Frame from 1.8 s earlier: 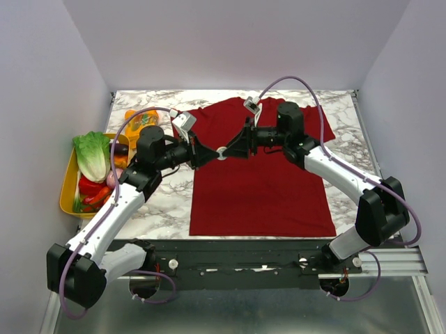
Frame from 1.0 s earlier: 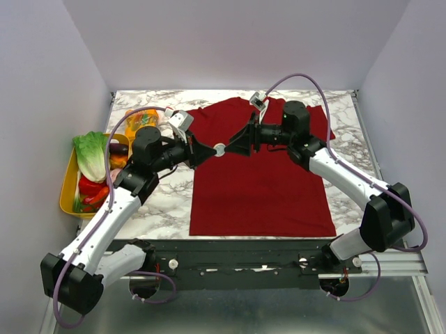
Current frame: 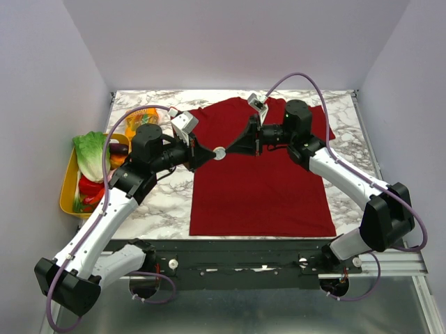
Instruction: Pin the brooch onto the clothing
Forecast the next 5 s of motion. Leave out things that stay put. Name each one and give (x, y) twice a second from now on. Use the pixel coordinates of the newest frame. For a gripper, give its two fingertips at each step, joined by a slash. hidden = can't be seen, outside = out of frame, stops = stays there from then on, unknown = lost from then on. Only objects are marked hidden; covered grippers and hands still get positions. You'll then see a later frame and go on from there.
round white brooch: (220, 153) (225, 157) (227, 175) (229, 190) (229, 190) (229, 190) (230, 190) (231, 190) (231, 195) stops
robot's left gripper: (216, 153)/(216, 153) (227, 161)/(227, 161) (237, 175)/(237, 175) (218, 168)/(233, 181) (210, 190)/(225, 193) (227, 190)/(229, 190) (228, 191)/(228, 191) (226, 191)/(226, 191) (227, 184)/(227, 184) (220, 184)/(229, 184) (226, 200)/(232, 198)
robot's right gripper: (226, 150)/(226, 150) (232, 149)/(233, 148) (247, 162)/(252, 160) (253, 170)/(264, 168) (241, 177)/(246, 176) (231, 176)/(231, 176) (233, 182)/(233, 182) (233, 184)/(233, 184) (240, 194)/(240, 194) stops

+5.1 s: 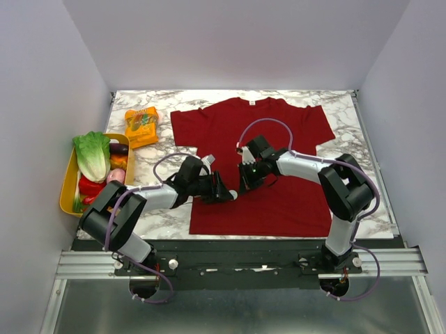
round white brooch: (232, 195) (229, 195) (227, 193) (226, 193) (227, 194) (229, 196) (227, 196) (220, 188) (210, 164) hidden hidden
robot's left gripper: (227, 199)/(233, 197) (227, 201)/(232, 199) (222, 197)/(227, 196) (219, 196)/(224, 194) (222, 196)/(226, 194) (225, 195)/(226, 195) (225, 193)/(225, 193) (216, 188)/(216, 188) (206, 161)/(206, 161) (211, 134)/(211, 134) (215, 124)/(215, 124)
robot's right gripper: (239, 193)/(239, 193) (236, 195)/(236, 195) (233, 198)/(233, 198) (228, 181)/(228, 181) (229, 186)/(229, 186) (231, 190)/(231, 190) (230, 189)/(230, 189) (230, 188)/(230, 188) (241, 175)/(241, 175) (251, 149)/(267, 149) (259, 144)/(274, 144)

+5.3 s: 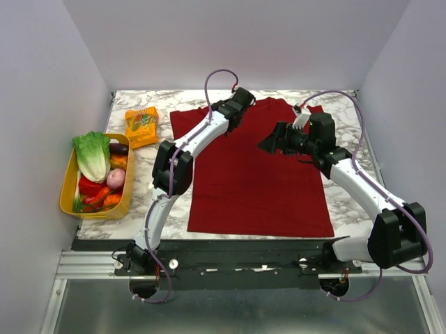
round white brooch: hidden hidden hidden (192, 125) (193, 126) (193, 128) (197, 134) (203, 141) (206, 141) (212, 144) hidden
red T-shirt: (257, 165) (257, 165) (257, 165) (257, 165) (255, 169) (252, 172) stops
robot's left gripper: (213, 124)/(213, 124) (210, 127)/(210, 127) (209, 134)/(209, 134) (190, 117)/(190, 117) (190, 125)/(190, 125) (190, 125)/(190, 125) (192, 132)/(192, 132) (201, 138)/(201, 138) (204, 138)/(204, 138) (208, 141)/(208, 141) (209, 136)/(209, 136)
robot's right gripper: (258, 144)/(273, 145) (261, 142)/(276, 144) (254, 159)/(268, 159) (240, 183)/(241, 182) (231, 194)/(231, 194) (228, 205)/(228, 205) (252, 191)/(252, 191) (260, 197)/(260, 197) (268, 193)/(268, 193) (281, 198)/(281, 198) (283, 203)/(283, 203)

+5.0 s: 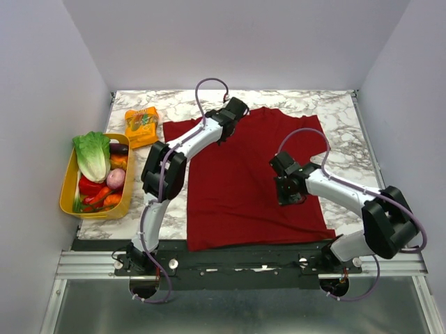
red T-shirt: (251, 175) (251, 175) (251, 175) (251, 175) (252, 175) (253, 176) (255, 177) (256, 180) (258, 182) stops
robot's left gripper: (209, 136)/(209, 136) (209, 138)/(209, 138) (210, 137)/(210, 137) (216, 143)/(216, 143) (229, 148)/(229, 148) (239, 142)/(239, 142) (235, 142)/(235, 142) (240, 140)/(240, 140) (240, 134)/(240, 134) stops
robot's right gripper: (283, 203)/(283, 203) (287, 171)/(287, 171) (303, 152)/(303, 152) (302, 152)/(302, 152) (302, 152)/(302, 152) (302, 152)/(302, 152) (284, 156)/(290, 157) (263, 156)/(279, 156) (246, 146)/(261, 147) (243, 142)/(256, 144) (259, 129)/(270, 131)

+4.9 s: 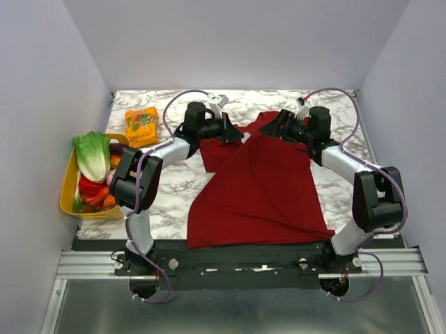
robot's right gripper: (259, 130)/(271, 133) (256, 131)/(265, 129) (252, 134)/(260, 131) (242, 136)/(249, 129) (242, 140)/(246, 135) (244, 140)/(245, 138) stops

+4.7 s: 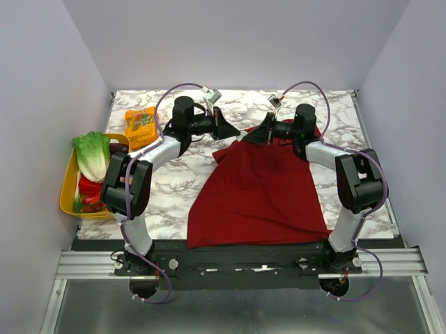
round white brooch: (241, 136) (242, 136) (240, 137) (237, 140) (233, 142) stops
robot's left gripper: (241, 132)/(241, 132) (242, 133)/(242, 133) (240, 133)/(240, 133) (236, 137)/(236, 137) (234, 140)/(234, 140) (233, 140)/(233, 140) (233, 140)/(233, 140) (233, 141)/(233, 141) (238, 147)/(238, 147) (230, 144)/(231, 145) (205, 172)/(218, 174)
robot's right gripper: (243, 138)/(243, 138) (243, 139)/(243, 139) (241, 139)/(242, 139) (239, 141)/(239, 141) (237, 143)/(237, 143) (236, 142)/(237, 142) (236, 142)/(237, 142) (237, 139)/(239, 138) (242, 133)/(243, 132) (241, 133)/(247, 131) (252, 143)/(264, 141)

